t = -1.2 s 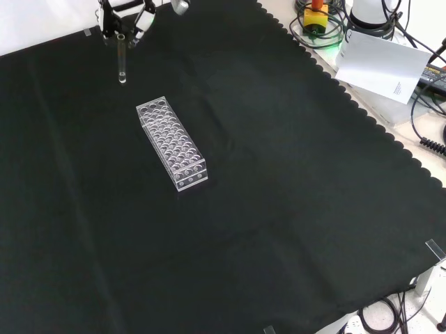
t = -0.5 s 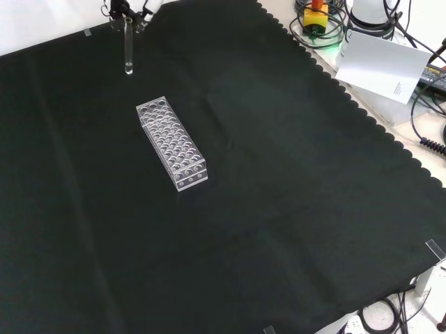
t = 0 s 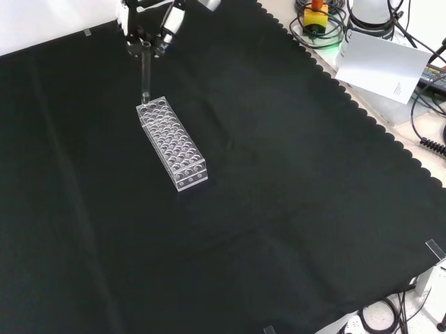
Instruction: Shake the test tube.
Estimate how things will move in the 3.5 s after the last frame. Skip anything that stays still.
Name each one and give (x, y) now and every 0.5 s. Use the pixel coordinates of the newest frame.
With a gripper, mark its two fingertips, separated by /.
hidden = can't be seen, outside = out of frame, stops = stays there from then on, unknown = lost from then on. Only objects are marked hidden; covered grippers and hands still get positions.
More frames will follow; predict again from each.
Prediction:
clear glass test tube: (146, 73) (147, 73) (138, 52) (127, 26) (121, 14) (131, 54) (133, 58) (134, 63)
robot gripper: (140, 49)/(152, 49) (141, 48)/(153, 48) outside outside outside (124, 29)/(136, 29) (125, 35)/(137, 34) (126, 41)/(138, 39)

